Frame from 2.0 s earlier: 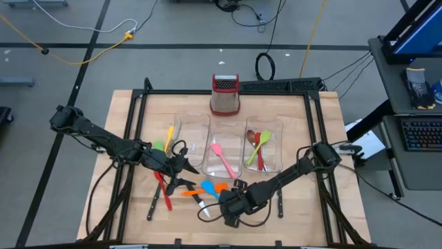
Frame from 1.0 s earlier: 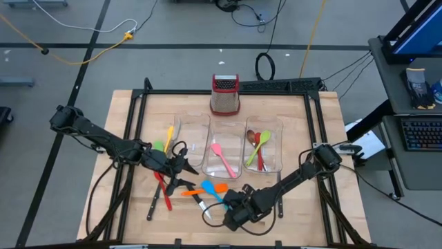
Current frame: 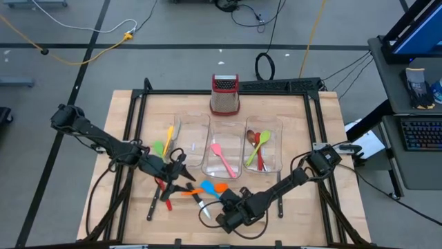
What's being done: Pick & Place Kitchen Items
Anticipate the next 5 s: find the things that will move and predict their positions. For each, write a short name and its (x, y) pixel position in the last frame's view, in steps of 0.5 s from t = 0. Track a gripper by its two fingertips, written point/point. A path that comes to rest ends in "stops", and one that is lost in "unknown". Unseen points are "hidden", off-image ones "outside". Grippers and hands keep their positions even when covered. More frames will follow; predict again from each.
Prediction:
blue spatula: (218, 199) (222, 198) (228, 204) stops
robot's right gripper: (234, 203)/(236, 201) (236, 206)/(237, 205) (237, 212)/(237, 212) (234, 211)/(234, 211) (236, 216)/(238, 209) (232, 209)/(233, 201) (223, 209)/(224, 202) (220, 208)/(221, 200) (227, 203)/(228, 197) (230, 199)/(230, 198) (227, 203)/(227, 202)

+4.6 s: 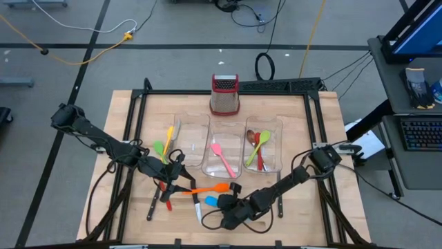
blue spatula: (229, 207) (229, 206) (229, 206) (229, 206) (229, 203) (230, 200) (231, 186) (229, 168) (227, 149) (226, 148) (229, 151)
robot's right gripper: (230, 200)/(230, 199) (225, 205)/(226, 204) (224, 204)/(224, 204) (226, 198)/(227, 197) (229, 197)/(230, 195) (228, 199)/(228, 198) (228, 193)/(228, 193) (226, 146)/(227, 146) stops

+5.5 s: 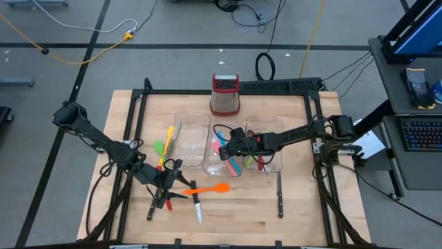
robot's left gripper: (193, 188)/(189, 199) (193, 188)/(188, 199) (192, 189)/(190, 200) (206, 184)/(206, 195) (205, 186)/(208, 196) (204, 187)/(206, 196) (204, 185)/(206, 194) (206, 185)/(208, 194) (205, 187)/(208, 197) (205, 185)/(207, 194) (202, 186)/(204, 195)
robot's right gripper: (224, 147)/(226, 147) (216, 144)/(219, 142) (224, 164)/(224, 164) (259, 185)/(259, 184) (267, 163)/(267, 163) (264, 152)/(264, 152) stops

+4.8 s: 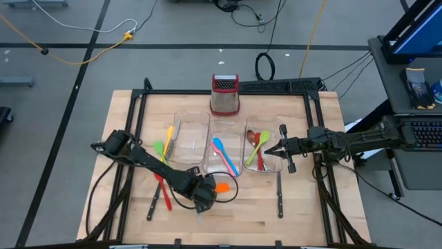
orange spatula: (206, 190) (207, 190) (209, 189) (216, 198) (219, 183) (220, 162) (220, 140) (223, 138) (223, 139) (223, 141) (226, 150)
robot's left gripper: (203, 184)/(206, 194) (203, 190)/(203, 192) (205, 188)/(205, 189) (211, 198)/(211, 199) (228, 187)/(228, 188) (223, 153)/(224, 154) (220, 142)/(221, 142) (221, 142)/(222, 142) (218, 142)/(219, 142) (221, 145)/(223, 144) (222, 145)/(227, 144)

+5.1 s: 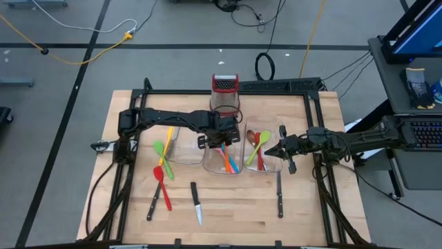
robot's left gripper: (221, 146)/(228, 145) (220, 154)/(230, 154) (192, 170)/(201, 175) (166, 176)/(177, 179) (154, 185)/(165, 186) (153, 180)/(163, 182) (156, 184)/(165, 184) (157, 184)/(166, 185) (161, 181)/(162, 181) (159, 182)/(159, 182) (158, 182)/(158, 182)

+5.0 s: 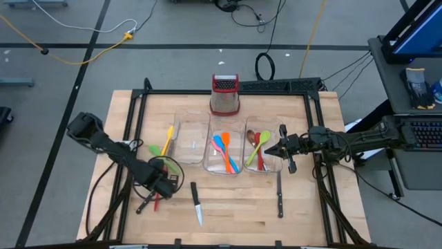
red silicone spoon: (160, 188) (156, 195) (162, 207) (190, 188) (217, 168) (223, 158) (223, 149) stops
robot's left gripper: (158, 182)/(158, 182) (154, 188)/(154, 188) (164, 199)/(164, 199) (194, 198)/(194, 198) (219, 167)/(219, 167) (225, 136)/(225, 136) (221, 136)/(221, 136) (223, 139)/(223, 139) (222, 142)/(222, 142) stops

